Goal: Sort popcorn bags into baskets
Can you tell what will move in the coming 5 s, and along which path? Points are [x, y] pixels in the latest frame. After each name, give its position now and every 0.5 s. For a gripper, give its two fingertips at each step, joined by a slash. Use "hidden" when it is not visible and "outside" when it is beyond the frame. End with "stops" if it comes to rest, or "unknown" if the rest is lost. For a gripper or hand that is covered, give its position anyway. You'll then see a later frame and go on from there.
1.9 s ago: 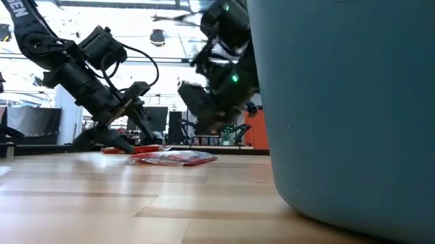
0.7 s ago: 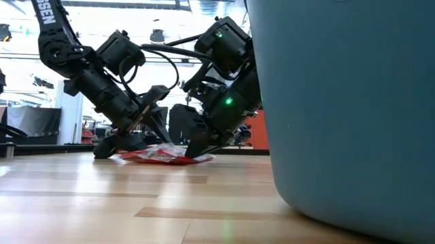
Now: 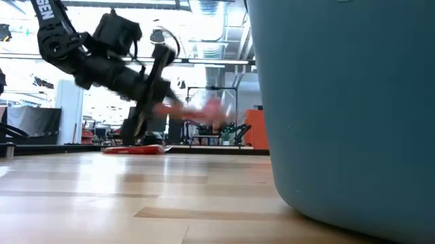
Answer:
red popcorn bag in clear wrapper: [194, 113] [226, 3] hidden hidden hidden hidden hidden hidden hidden hidden hidden
robot's left gripper: [190, 110]/[190, 110] [247, 6]/[247, 6] outside [350, 7]/[354, 1] outside [306, 27]/outside [171, 77]/[175, 77] [144, 125]/[144, 125] [131, 158]/[131, 158] [144, 132]/[144, 132] [133, 145]/[133, 145]
robot's right gripper: [256, 60]/[257, 60] [339, 10]/[340, 12] [346, 10]/[347, 11] [347, 10]/[348, 10] [347, 9]/[348, 11] [346, 13]/[347, 15] [338, 32]/[339, 33] [324, 53]/[325, 53] [325, 50]/[325, 50] [323, 48]/[324, 48] [321, 48]/[323, 48]

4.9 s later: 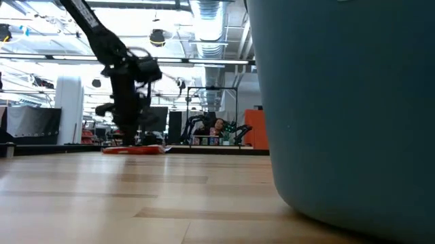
red popcorn bag in clear wrapper: [135, 149] [157, 152] [180, 155] [204, 159] [202, 156] [197, 156] [194, 157] [196, 157] [209, 51] hidden hidden
robot's left gripper: [135, 137]/[135, 137] [144, 159]/[144, 159] [219, 100]/[219, 100] [184, 119]/[186, 117] [169, 138]/[176, 130] [170, 147]/[178, 138] [187, 162]/[195, 150] [193, 156]/[194, 155] [221, 58]/[221, 58] outside outside
robot's right gripper: [321, 48]/[323, 48] [322, 48]/[323, 48] [299, 46]/[300, 46] [237, 121]/[237, 121] [235, 169]/[235, 169] [230, 162]/[230, 162] [227, 161]/[227, 161] [225, 130]/[226, 131] [299, 24]/[299, 25] [318, 13]/[318, 14] [320, 18]/[321, 19]

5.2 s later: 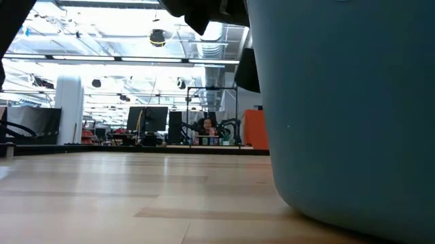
robot's left gripper: outside outside outside outside outside outside outside outside [104, 3]/outside [105, 24]/[101, 20] [100, 29]/[97, 26]
robot's right gripper: [321, 20]/[322, 20] [320, 21]/[321, 23] [311, 28]/[311, 29] outside/[284, 2] outside outside [352, 22]/[351, 25] [349, 27]/[348, 31] [349, 30]/[347, 34] [344, 62]/[344, 64] [332, 77]/[332, 78]

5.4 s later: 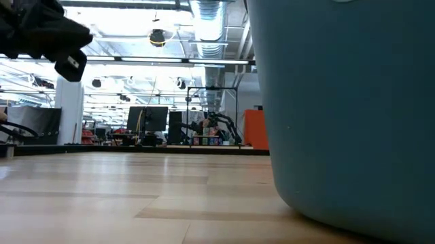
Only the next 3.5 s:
robot's left gripper: [91, 33]/[87, 29] [89, 51]/[85, 47] [89, 51]/[85, 48] [89, 51]/[85, 48] [89, 51]/[85, 48] [89, 51]/[85, 48] [94, 54]/[90, 50] [94, 54]/[90, 50]

